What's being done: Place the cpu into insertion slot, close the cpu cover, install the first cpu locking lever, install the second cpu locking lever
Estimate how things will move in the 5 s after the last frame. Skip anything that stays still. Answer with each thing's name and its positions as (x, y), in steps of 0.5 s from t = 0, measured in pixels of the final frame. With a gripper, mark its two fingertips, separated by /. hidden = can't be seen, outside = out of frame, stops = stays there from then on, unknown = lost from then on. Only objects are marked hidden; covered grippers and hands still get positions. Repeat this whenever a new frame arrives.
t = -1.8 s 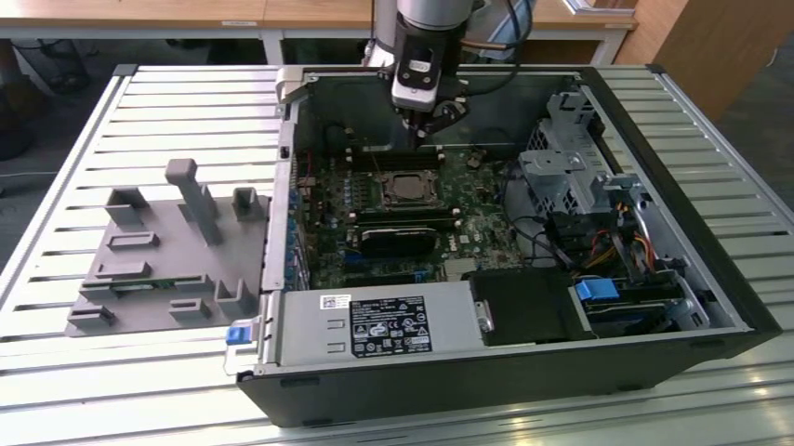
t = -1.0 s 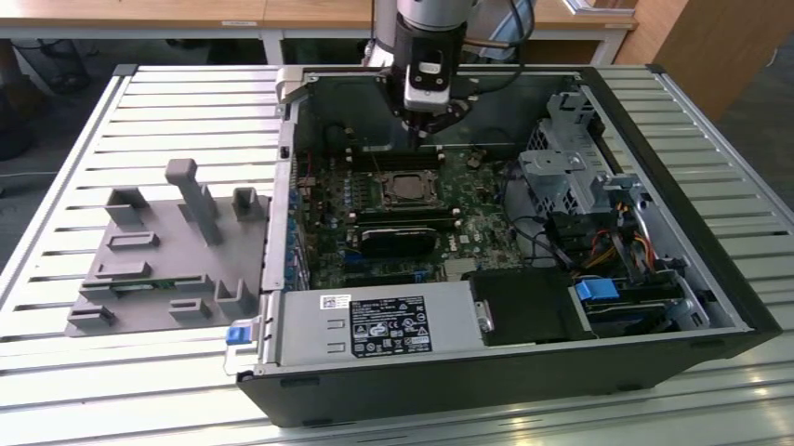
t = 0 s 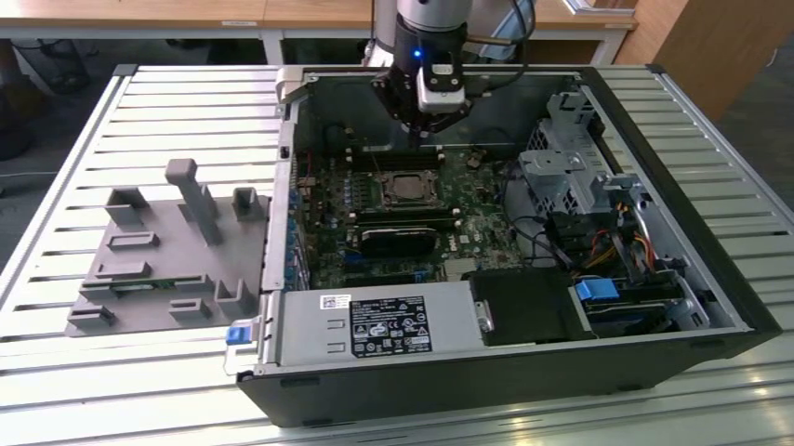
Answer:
gripper: (415, 156)/(414, 156) (415, 157)/(414, 157) (418, 156)/(417, 156) (418, 157)/(418, 157) (418, 157)/(418, 157) (418, 157)/(418, 157) (418, 157)/(418, 157) (413, 158)/(412, 158) (399, 159)/(398, 159) (392, 160)/(392, 160) (385, 161)/(385, 161)

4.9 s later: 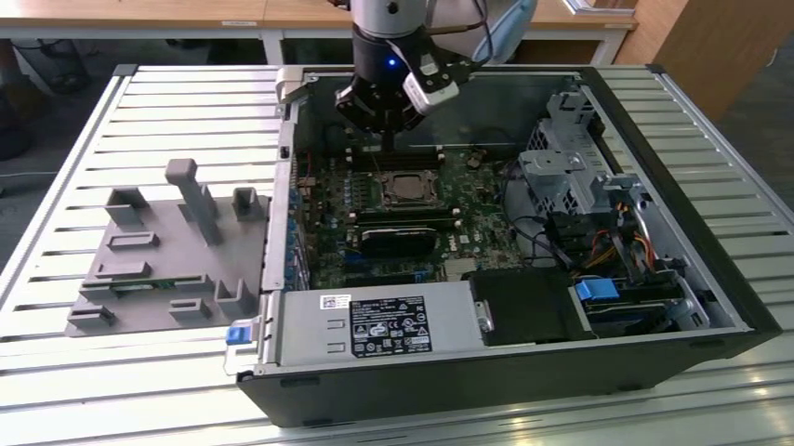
gripper: (387, 161)/(386, 161) (377, 163)/(377, 163) (369, 164)/(368, 165) (363, 166)/(363, 166) (362, 165)/(361, 165) (361, 164)/(361, 164) (361, 162)/(361, 162) (361, 161)/(360, 161) (361, 159)/(360, 159) (363, 158)/(362, 158) (367, 158)/(367, 158)

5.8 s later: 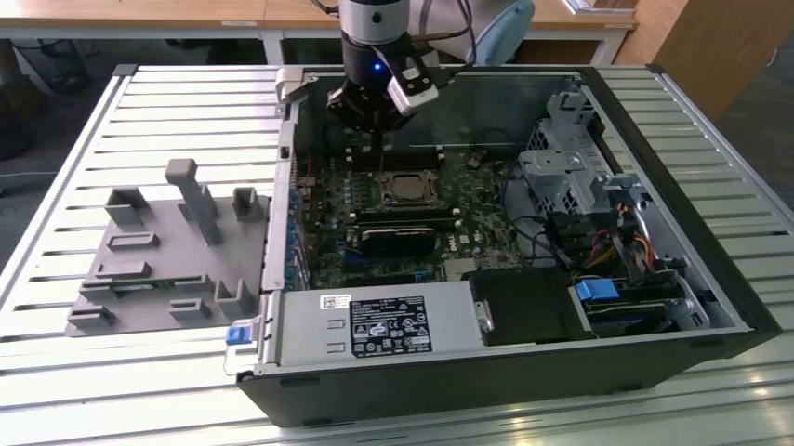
metal CPU locking lever: (382, 160) (390, 159) (398, 161) stops
gripper: (378, 158)/(377, 158) (384, 158)/(384, 158) (393, 158)/(392, 158) (394, 156)/(394, 156) (394, 157)/(394, 157) (395, 158)/(395, 158) (398, 158)/(397, 158) (398, 158)/(398, 158) (399, 159)/(399, 159) (403, 161)/(402, 161) (406, 161)/(406, 161)

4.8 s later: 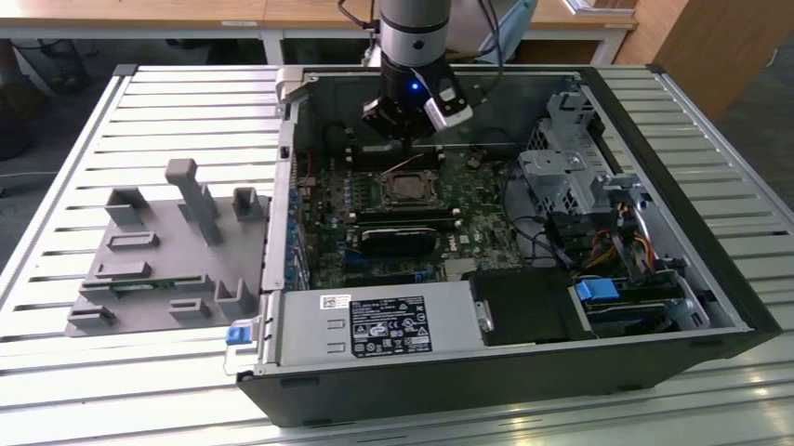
gripper: (405, 161)/(405, 161) (407, 162)/(406, 162) (408, 162)/(408, 162) (410, 163)/(410, 163) (412, 165)/(412, 165) (413, 167)/(413, 167) (414, 168)/(414, 168) stops

